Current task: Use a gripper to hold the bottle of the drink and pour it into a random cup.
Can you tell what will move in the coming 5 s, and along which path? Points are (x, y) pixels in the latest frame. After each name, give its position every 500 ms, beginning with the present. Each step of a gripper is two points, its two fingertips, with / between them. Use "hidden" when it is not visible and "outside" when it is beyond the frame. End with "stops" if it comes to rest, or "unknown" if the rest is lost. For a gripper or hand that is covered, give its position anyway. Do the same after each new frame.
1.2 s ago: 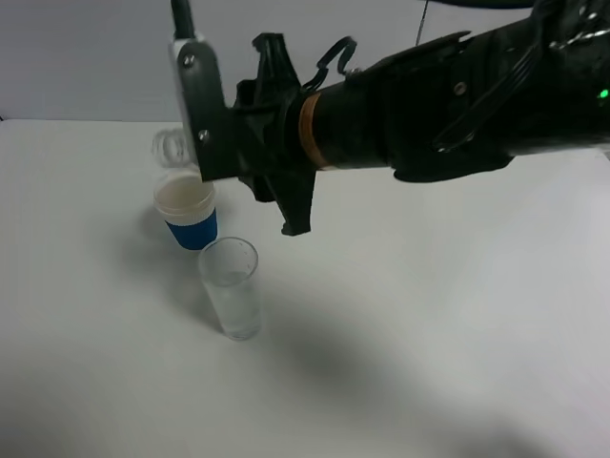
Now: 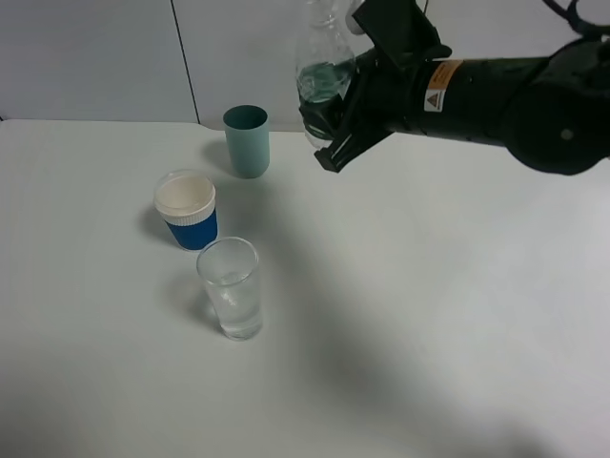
clear plastic bottle with green label: (325, 75) (353, 113) (354, 143) (348, 165) (347, 181) (345, 192) (343, 199) stops
black robot gripper: (301, 112)/(335, 84) (324, 136)/(359, 117) (326, 165)/(360, 148) (322, 191)/(356, 173) (322, 208)/(356, 190) (320, 214)/(355, 197) (318, 219)/(355, 201) (323, 205)/(361, 188) (332, 180)/(373, 165) (341, 155)/(384, 141) (443, 119)/(486, 101)

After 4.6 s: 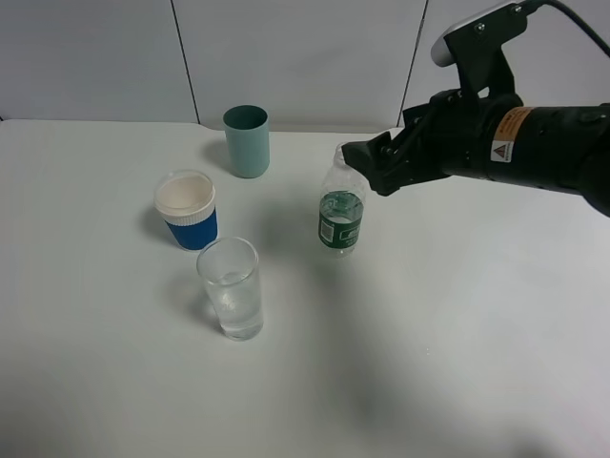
black robot gripper: (343, 150)/(386, 136) (468, 111)/(512, 92) outside outside outside outside outside outside outside outside outside

